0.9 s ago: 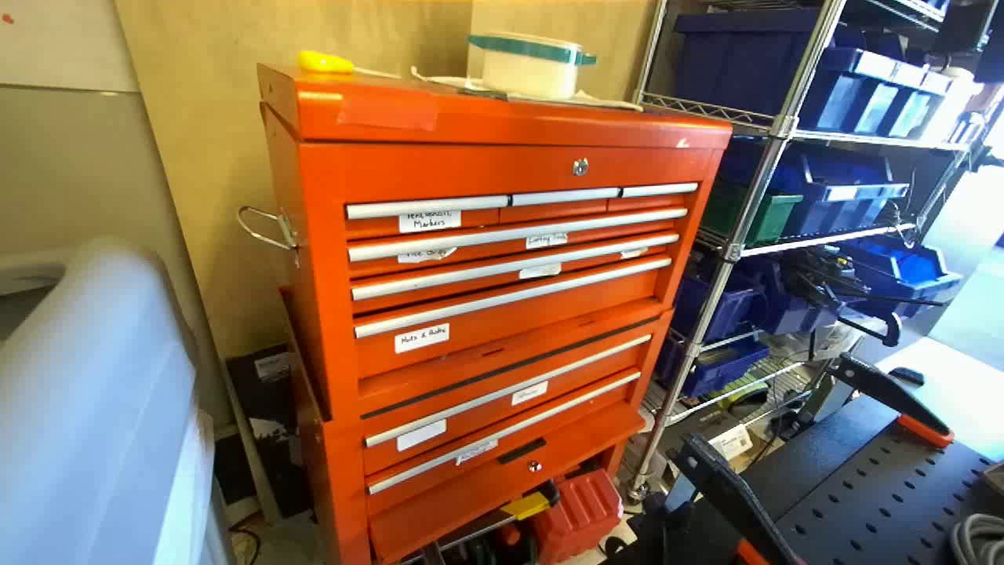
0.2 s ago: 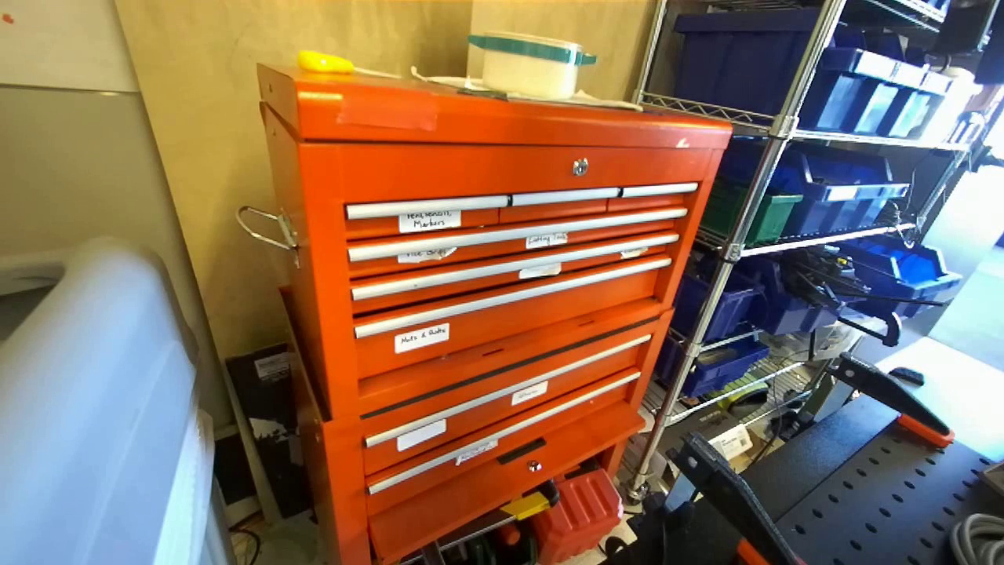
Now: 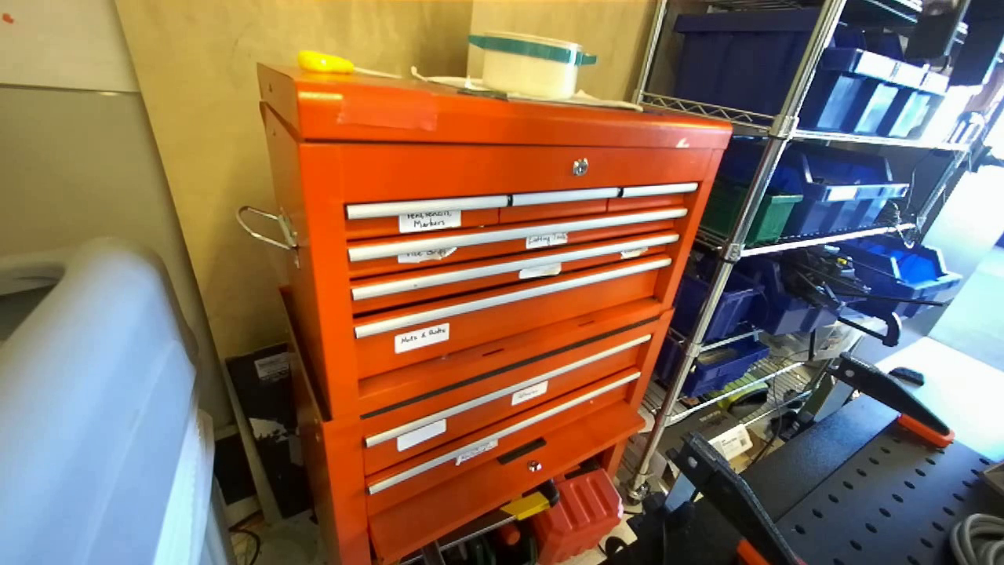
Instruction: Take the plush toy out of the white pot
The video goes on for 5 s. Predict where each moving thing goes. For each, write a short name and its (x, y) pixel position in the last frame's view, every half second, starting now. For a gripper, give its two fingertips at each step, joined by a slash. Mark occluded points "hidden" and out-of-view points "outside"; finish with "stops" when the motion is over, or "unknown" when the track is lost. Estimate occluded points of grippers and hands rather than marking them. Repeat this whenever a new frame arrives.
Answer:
black robot gripper: (922, 56)/(973, 82) (765, 45)/(818, 58) (635, 23)/(690, 39) (554, 5)/(611, 25) (514, 0)/(573, 23) (488, 0)/(548, 26) (491, 9)/(551, 38) (498, 18)/(559, 44) (504, 30)/(556, 50) (509, 43)/(551, 56) (515, 53)/(548, 61)

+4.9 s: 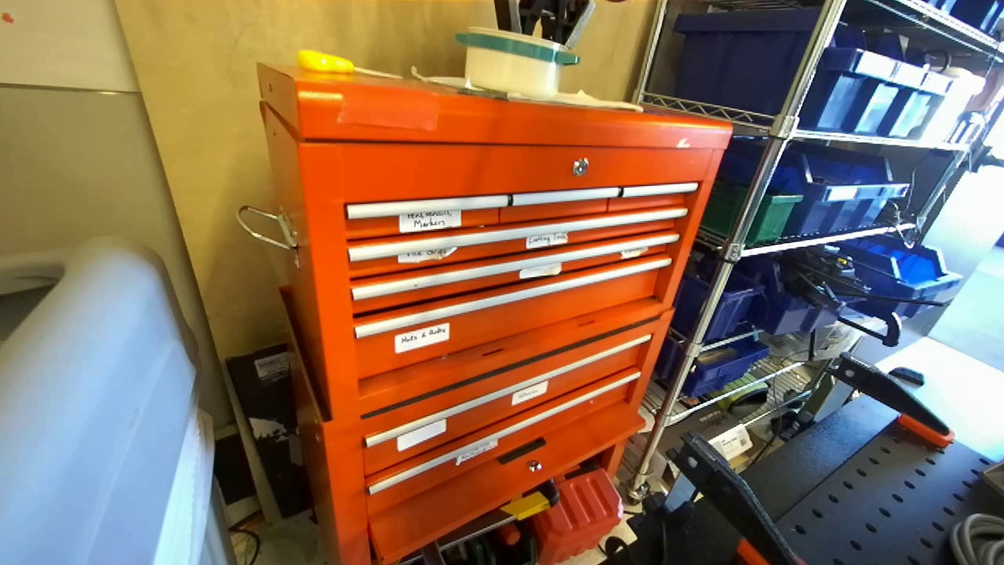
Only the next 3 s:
brown plush toy: hidden hidden hidden (554, 2) (607, 3) (650, 90) (654, 100)
black robot gripper: (513, 53)/(547, 61) (528, 50)/(550, 57) (542, 47)/(553, 52) outside outside (656, 77)/(668, 83) (657, 99)/(679, 105)

